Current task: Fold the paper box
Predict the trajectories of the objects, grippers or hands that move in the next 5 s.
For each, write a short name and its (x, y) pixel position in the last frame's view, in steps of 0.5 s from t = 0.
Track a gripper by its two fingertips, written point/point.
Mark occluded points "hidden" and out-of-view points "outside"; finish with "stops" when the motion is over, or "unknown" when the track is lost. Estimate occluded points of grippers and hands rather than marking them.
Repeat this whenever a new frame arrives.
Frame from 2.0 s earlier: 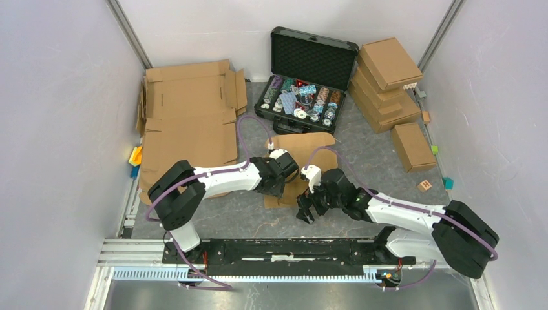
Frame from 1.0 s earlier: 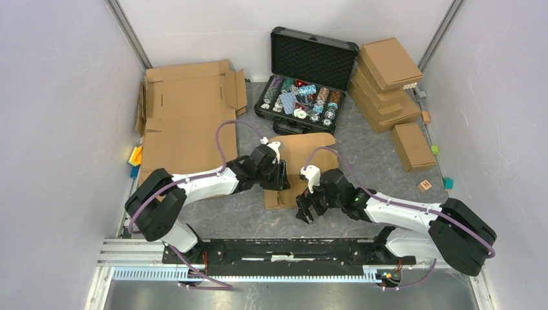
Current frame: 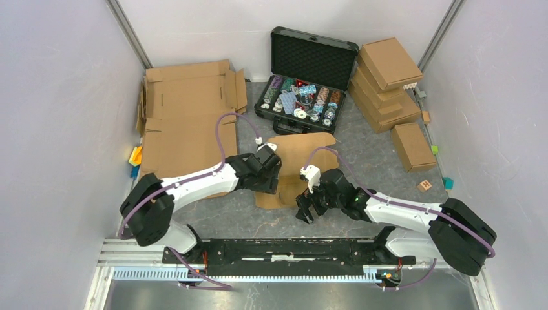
robot's left gripper: (258, 186)/(273, 190) (251, 191)/(269, 192) (261, 190)/(277, 192) (263, 194)/(278, 196) (265, 195)/(272, 196) (261, 193)/(277, 196) (262, 191)/(276, 192) (268, 188)/(268, 188) (261, 188)/(279, 189) (249, 185)/(270, 182) (270, 188)/(286, 188)
robot's right gripper: (297, 215)/(310, 200) (298, 213)/(312, 198) (302, 189)/(319, 174) (326, 184)/(340, 179) (331, 188)/(338, 185) (332, 186)/(338, 184) stops

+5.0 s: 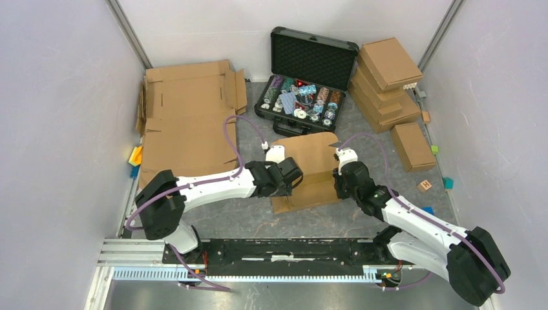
robot's left gripper: (270, 189)/(285, 189) (272, 196)/(277, 197) (272, 195)/(272, 195) (280, 189)/(280, 189) (284, 191)/(287, 191) (288, 192)/(297, 193) (291, 196)/(300, 197) (283, 196)/(293, 198) (288, 193)/(299, 196) (271, 190)/(290, 193) (272, 192)/(288, 194)

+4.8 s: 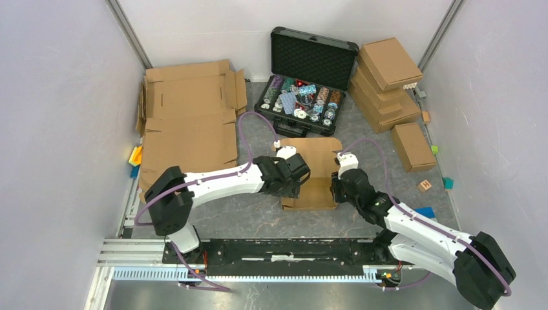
robot's left gripper: (274, 191)/(292, 193) (277, 193)/(279, 193) (273, 191)/(277, 191) (272, 191)/(277, 192) (274, 193)/(278, 193) (272, 193)/(281, 192) (273, 189)/(286, 188) (275, 195)/(275, 195) (269, 193)/(279, 194) (268, 187)/(289, 188) (253, 165)/(272, 163)
robot's right gripper: (331, 188)/(336, 186) (330, 192)/(335, 190) (326, 193)/(337, 190) (325, 194)/(334, 192) (330, 194)/(331, 194) (327, 192)/(337, 191) (320, 190)/(335, 187) (325, 198)/(339, 195) stops

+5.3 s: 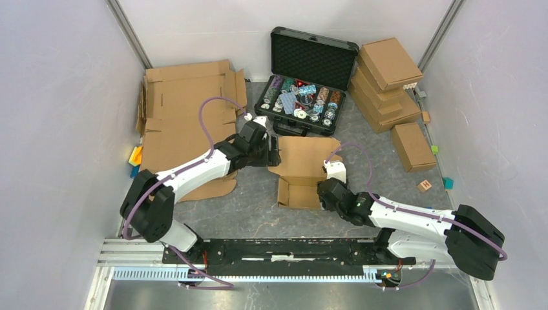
brown cardboard box: (304, 172) (305, 174) (308, 173) (305, 173) (304, 172) (302, 166) (299, 160) (298, 159) (301, 167) (305, 173) (308, 179)
robot's left gripper: (262, 160)/(279, 160) (276, 159)/(276, 159) (280, 161)/(280, 161) (280, 160)/(280, 160) (279, 158)/(279, 158) (278, 160)/(278, 160) (271, 153)/(271, 153) (272, 149)/(272, 149) (275, 162)/(275, 162) (278, 168)/(278, 168) (282, 175)/(282, 175)
robot's right gripper: (322, 198)/(336, 195) (322, 198)/(336, 194) (316, 195)/(336, 189) (321, 171)/(344, 164) (329, 165)/(341, 161) (332, 163)/(333, 163) (324, 149)/(324, 149) (325, 149)/(325, 149) (324, 153)/(325, 153) (328, 161)/(329, 161) (329, 172)/(331, 172)

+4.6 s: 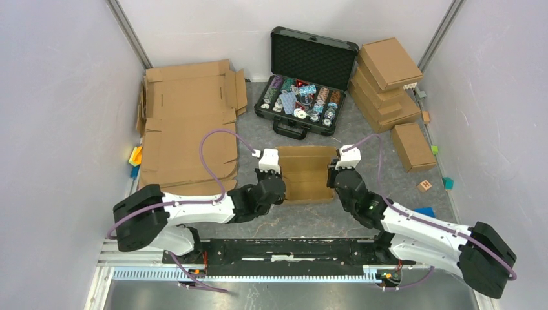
brown cardboard box: (306, 175) (308, 180) (308, 184) (308, 185) (308, 189) (306, 196) (302, 202) (297, 206) stops
robot's left gripper: (280, 170)/(280, 170) (282, 176)/(282, 176) (282, 178)/(282, 178) (284, 178)/(284, 178) (283, 181)/(283, 181) (281, 183)/(281, 183) (269, 184)/(284, 189) (253, 201)/(253, 201) (248, 200)/(248, 200) (249, 202)/(252, 202) (252, 201)/(262, 202)
robot's right gripper: (328, 164)/(329, 164) (329, 174)/(331, 174) (322, 180)/(341, 175) (320, 177)/(342, 162) (309, 177)/(322, 159) (310, 183)/(312, 179) (308, 189)/(308, 189) (298, 205)/(302, 196) (292, 231)/(300, 208) (291, 230)/(300, 207) (294, 210)/(308, 189)

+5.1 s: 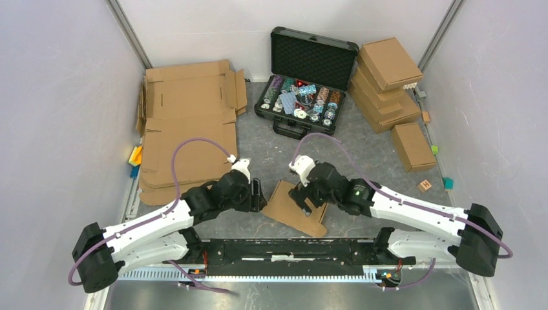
brown cardboard box: (295, 209) (295, 208) (295, 199) (294, 189) (298, 181) (299, 180) (300, 180) (301, 180) (301, 180) (302, 181) (307, 182)
robot's left gripper: (252, 201)/(266, 202) (256, 199)/(274, 203) (268, 194)/(278, 195) (275, 170)/(283, 171) (262, 158)/(279, 159) (251, 181)/(269, 185) (258, 179)/(275, 193) (266, 178)/(274, 198) (273, 181)/(276, 199) (291, 182)/(293, 196) (306, 186)/(308, 198)
robot's right gripper: (297, 203)/(313, 184) (316, 202)/(337, 196) (315, 204)/(322, 203) (317, 180)/(324, 180) (312, 167)/(334, 161) (295, 166)/(311, 156) (291, 168)/(306, 156) (291, 167)/(306, 155) (293, 169)/(306, 158) (303, 168)/(315, 160) (322, 172)/(332, 167)

